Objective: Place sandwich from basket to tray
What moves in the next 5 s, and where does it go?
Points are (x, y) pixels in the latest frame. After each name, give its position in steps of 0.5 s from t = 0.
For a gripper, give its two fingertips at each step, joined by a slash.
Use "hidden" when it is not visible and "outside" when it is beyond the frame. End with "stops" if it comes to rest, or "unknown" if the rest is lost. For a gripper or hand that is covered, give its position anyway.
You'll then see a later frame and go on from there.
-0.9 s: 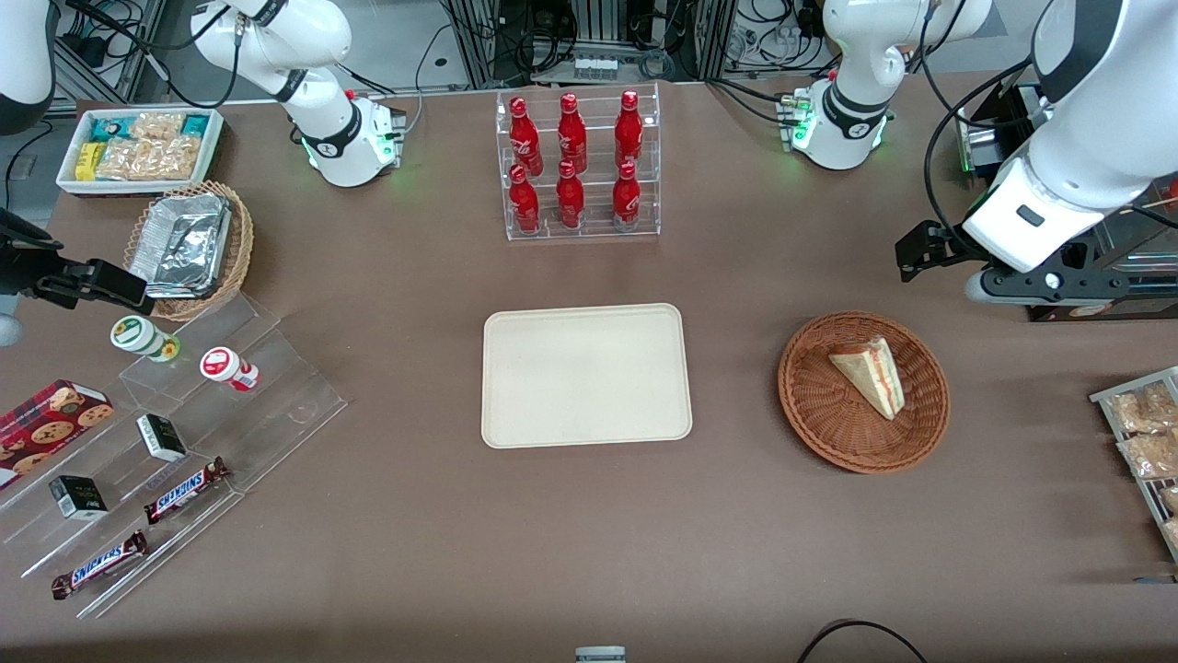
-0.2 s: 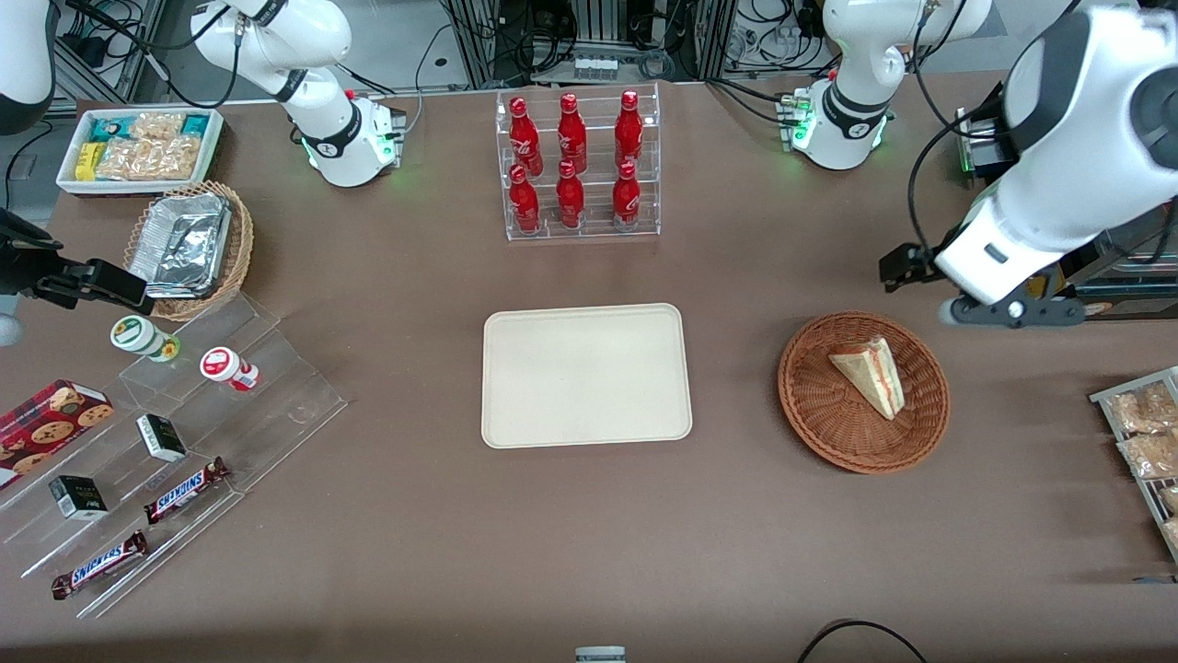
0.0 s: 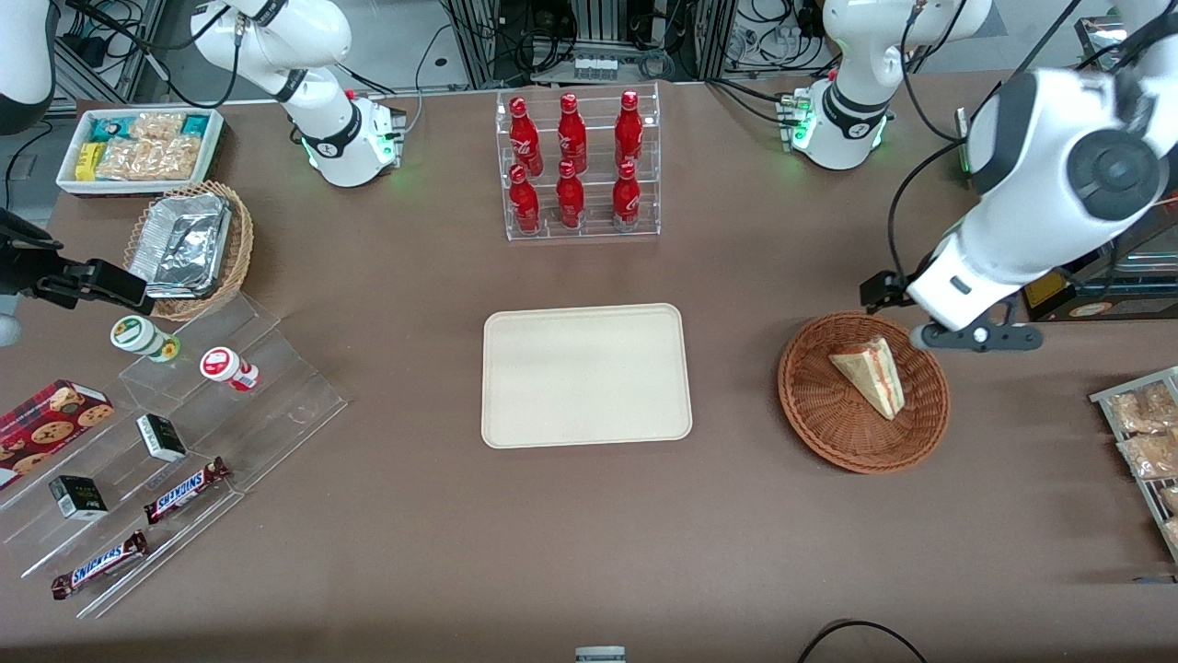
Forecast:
triangular sandwich: (871, 374) (871, 374) (871, 374) (871, 374) (871, 374) (871, 374) (871, 374) (861, 374) (826, 373) (773, 372) (647, 372)
gripper: (873, 308)/(938, 309) (845, 339)/(902, 340) (859, 351)/(914, 348) (866, 360)/(910, 336) (875, 363)/(913, 332) (866, 369)/(901, 336) (855, 373)/(887, 341) (859, 363)/(873, 349) (860, 352)/(868, 346) (771, 345)/(780, 341) (643, 341)/(651, 339)

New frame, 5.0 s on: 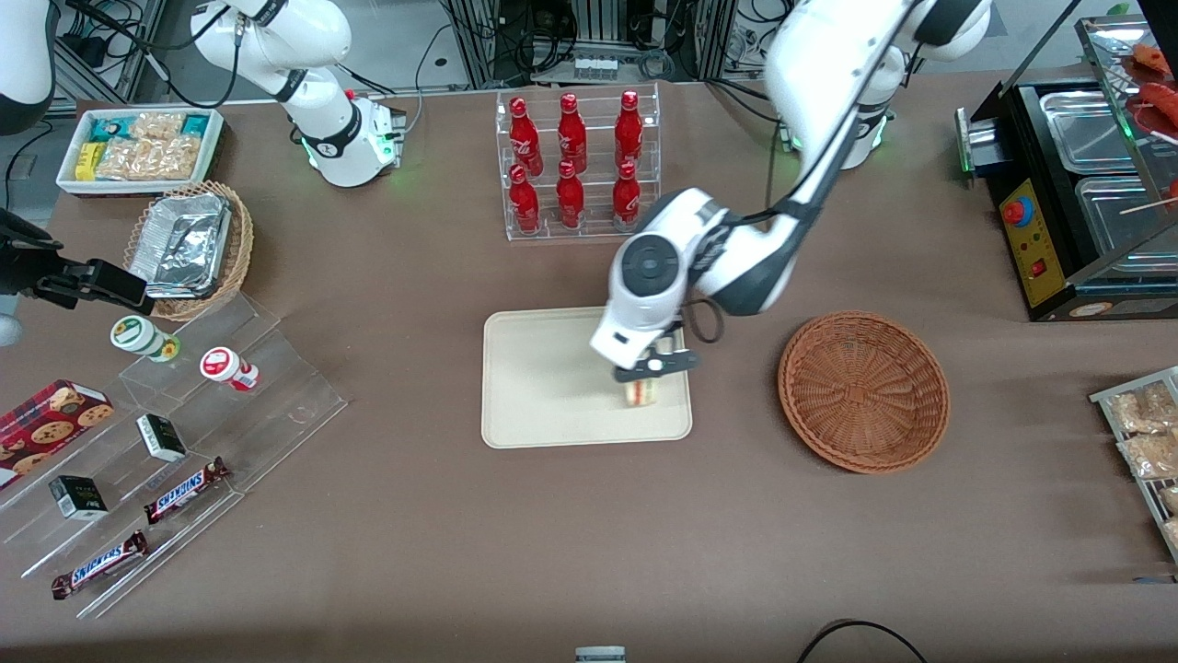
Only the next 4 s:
triangular sandwich: (637, 372) (582, 363) stops
gripper: (636, 341)/(644, 339) (577, 328)/(584, 326) (585, 334)/(592, 332) (586, 338)/(594, 336) (571, 350)/(603, 340) (595, 346)/(649, 331) (711, 360)/(772, 351) (814, 326)/(880, 323) (912, 280)/(983, 279)

